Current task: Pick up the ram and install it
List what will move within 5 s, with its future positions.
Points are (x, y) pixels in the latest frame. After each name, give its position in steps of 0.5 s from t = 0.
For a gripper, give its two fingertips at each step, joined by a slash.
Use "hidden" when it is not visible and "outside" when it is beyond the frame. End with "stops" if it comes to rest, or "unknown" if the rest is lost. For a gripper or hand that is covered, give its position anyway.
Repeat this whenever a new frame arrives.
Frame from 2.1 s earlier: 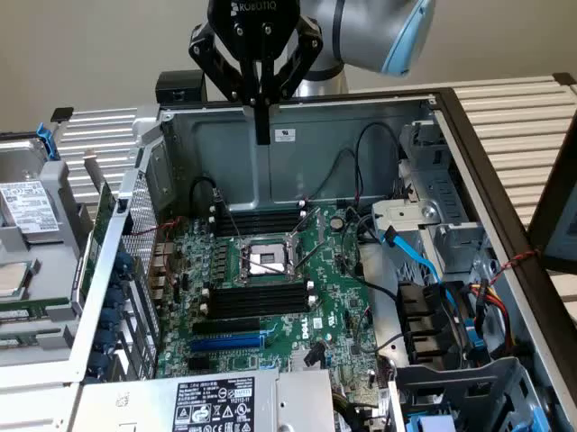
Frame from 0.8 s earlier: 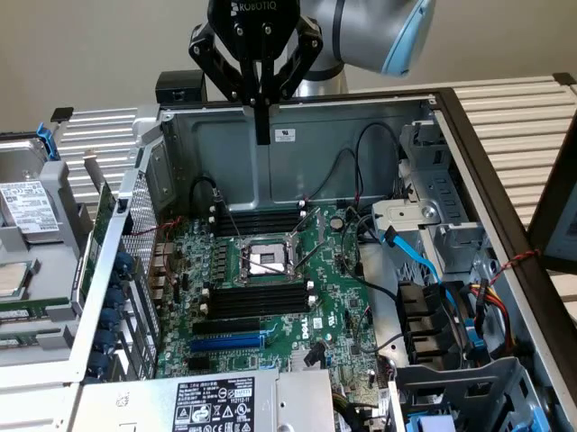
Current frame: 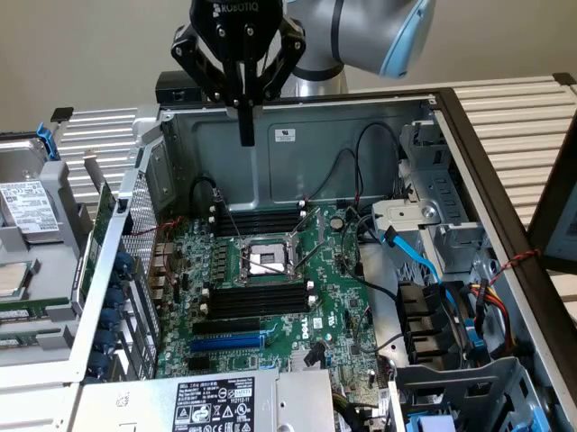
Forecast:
black Robotiq gripper: (244, 146)/(252, 146) (225, 148)/(233, 148) (205, 150)/(212, 150) (182, 152)/(189, 152) (159, 154)/(167, 154) (136, 156)/(144, 156) (114, 158)/(121, 158) (92, 160)/(99, 160) (71, 163)/(78, 163) (52, 167)/(59, 167) (36, 173)/(43, 173)

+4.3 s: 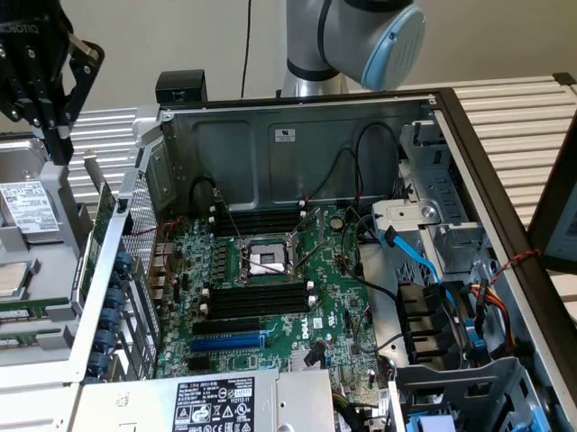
black Robotiq gripper: (58, 165)/(65, 165) (42, 171)/(50, 171) (27, 177)/(34, 177) (12, 183)/(19, 183) outside outside outside outside outside outside outside

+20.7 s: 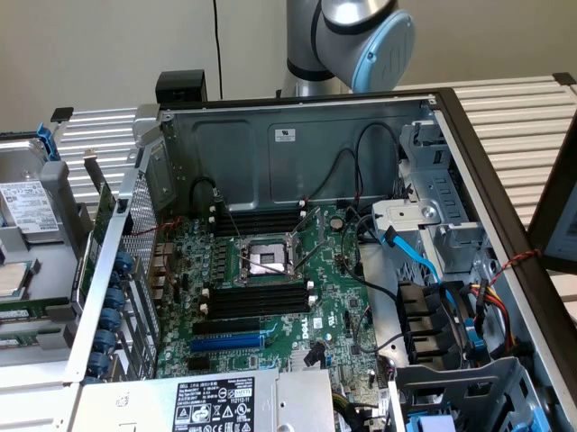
black Robotiq gripper: (0, 304)/(0, 263) (0, 310)/(2, 268) (0, 315)/(4, 273) (0, 321)/(6, 279) (0, 327)/(8, 285) (0, 333)/(11, 290) (0, 340)/(14, 297) (0, 348)/(17, 305) (6, 349)/(20, 312) (16, 345)/(23, 318) (18, 347)/(24, 320)

